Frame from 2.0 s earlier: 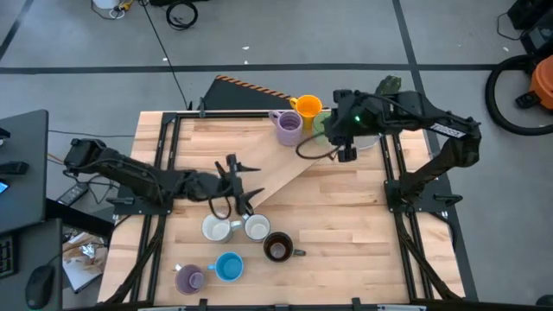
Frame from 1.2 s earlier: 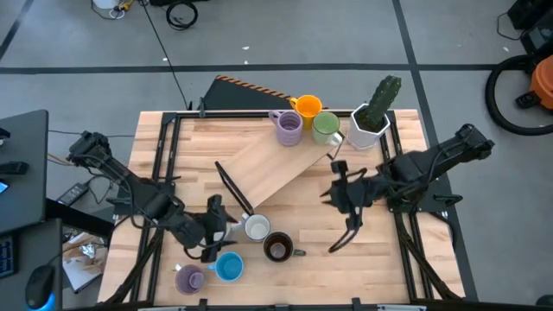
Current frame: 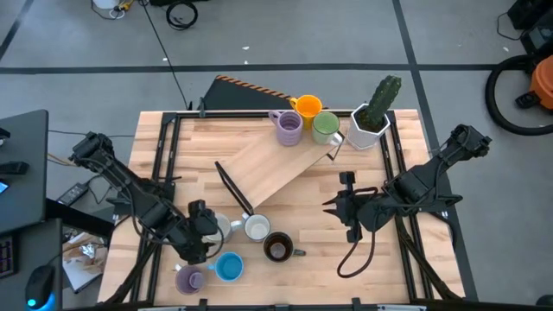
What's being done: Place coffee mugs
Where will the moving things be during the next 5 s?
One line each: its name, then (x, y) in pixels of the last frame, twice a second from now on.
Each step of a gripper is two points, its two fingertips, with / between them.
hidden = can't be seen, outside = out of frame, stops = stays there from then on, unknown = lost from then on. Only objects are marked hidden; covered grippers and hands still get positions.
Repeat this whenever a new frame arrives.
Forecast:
gray-blue and white mug: (219, 228) (219, 228) (216, 226) (213, 225) (213, 219) (223, 213) (244, 196) (263, 177) (274, 168) stops
robot's left gripper: (215, 227)/(215, 244) (213, 225)/(212, 242) (215, 228)/(212, 240) (212, 234)/(212, 237) (210, 229)/(210, 230) (213, 226)/(212, 228) (239, 210)/(239, 211) (254, 191)/(253, 192) (263, 179)/(262, 180) stops
robot's right gripper: (324, 211)/(323, 205) (323, 211)/(322, 205) (321, 212)/(321, 207) (321, 212)/(321, 207) (321, 210)/(320, 205) (321, 210)/(321, 205) (311, 198)/(311, 192) (302, 189)/(303, 176) (292, 174)/(295, 158) (284, 175)/(287, 162) (286, 174)/(287, 168)

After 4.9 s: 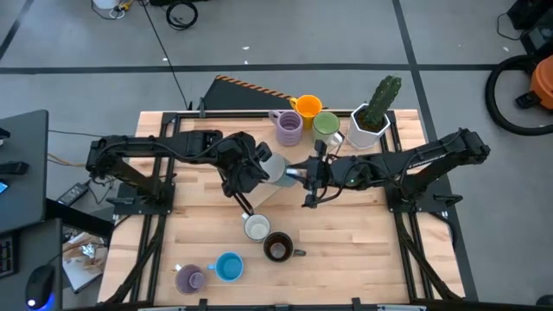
gray-blue and white mug: (276, 170) (276, 169) (275, 164) (275, 161) (278, 157) (284, 154) (289, 152) (293, 150) (299, 147) (303, 146) (307, 146)
robot's left gripper: (267, 180)/(266, 181) (267, 179)/(266, 180) (265, 175)/(264, 176) (266, 169)/(263, 173) (266, 160)/(261, 171) (264, 164)/(261, 173) stops
robot's right gripper: (286, 174)/(288, 167) (287, 172)/(288, 167) (286, 166)/(287, 162) (285, 164)/(286, 159) (289, 161)/(291, 156) (296, 160)/(298, 156) (300, 158)/(303, 154) (303, 158)/(306, 154) (308, 158)/(312, 154) (313, 158)/(317, 154) (317, 154)/(320, 150)

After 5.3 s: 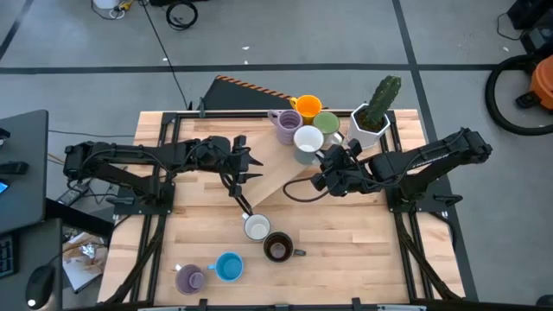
robot's left gripper: (263, 165)/(262, 174) (263, 165)/(262, 174) (263, 165)/(262, 174) (263, 165)/(262, 174) (257, 179)/(254, 188) (236, 227)/(231, 236) (244, 234)/(242, 243) (251, 234)/(249, 243) (254, 233)/(251, 240) (252, 238)/(252, 240) (252, 239)/(252, 239)
robot's right gripper: (317, 153)/(321, 150) (317, 154)/(321, 150) (315, 157)/(321, 151) (314, 159)/(322, 151) (320, 164)/(328, 153) (325, 186)/(332, 173) (323, 197)/(328, 184) (318, 206)/(322, 192) stops

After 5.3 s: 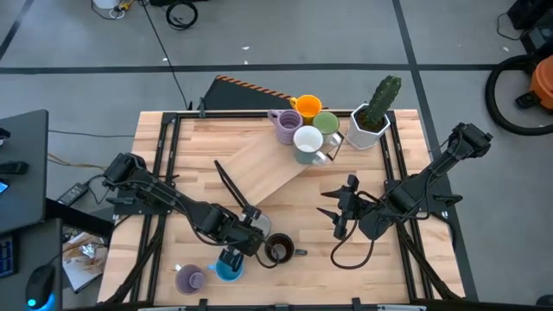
white patterned mug: (257, 227) (268, 219) (277, 209) (276, 192) (273, 173) (269, 154) (265, 139) stops
robot's left gripper: (253, 238)/(253, 238) (263, 235)/(263, 235) (273, 222)/(273, 222) (279, 211)/(279, 211) (268, 187)/(268, 187) (262, 161)/(262, 161) (259, 146)/(259, 146) (258, 142)/(258, 142) (258, 141)/(257, 143) (259, 137)/(256, 142) (259, 136)/(257, 142)

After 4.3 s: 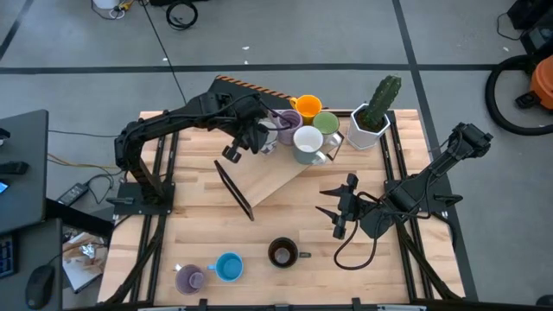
bright blue mug: (228, 266) (228, 266) (228, 266) (228, 266) (228, 266) (228, 266) (228, 266) (228, 266) (228, 266) (226, 255) (222, 241)
robot's left gripper: (258, 138)/(256, 142) (259, 137)/(257, 142) (259, 134)/(258, 139) (261, 154)/(259, 160) (243, 219)/(242, 225) (233, 264)/(233, 271) (237, 279)/(238, 284) (230, 277)/(231, 284) (231, 276)/(233, 286) (231, 277)/(231, 280) (221, 262)/(221, 263)
robot's right gripper: (315, 206)/(319, 192) (315, 206)/(319, 192) (315, 206)/(319, 192) (314, 209)/(317, 195) (314, 217)/(316, 202) (311, 199)/(315, 185) (302, 191)/(305, 176) stops

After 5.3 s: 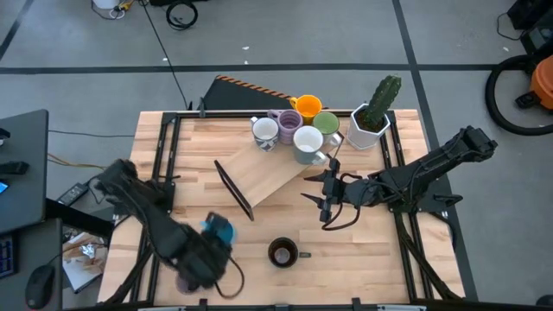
bright blue mug: (220, 233) (228, 187) (231, 159) (231, 158) (230, 155) (231, 154) (234, 155) (237, 155) stops
robot's left gripper: (217, 245)/(216, 247) (219, 191)/(218, 192) (224, 168)/(223, 169) (224, 162)/(223, 163) (225, 161)/(224, 162) (227, 160)/(225, 162) (230, 162)/(229, 164) (233, 162)/(231, 164) (234, 155)/(230, 162) (232, 154)/(227, 162) (229, 189)/(227, 199)

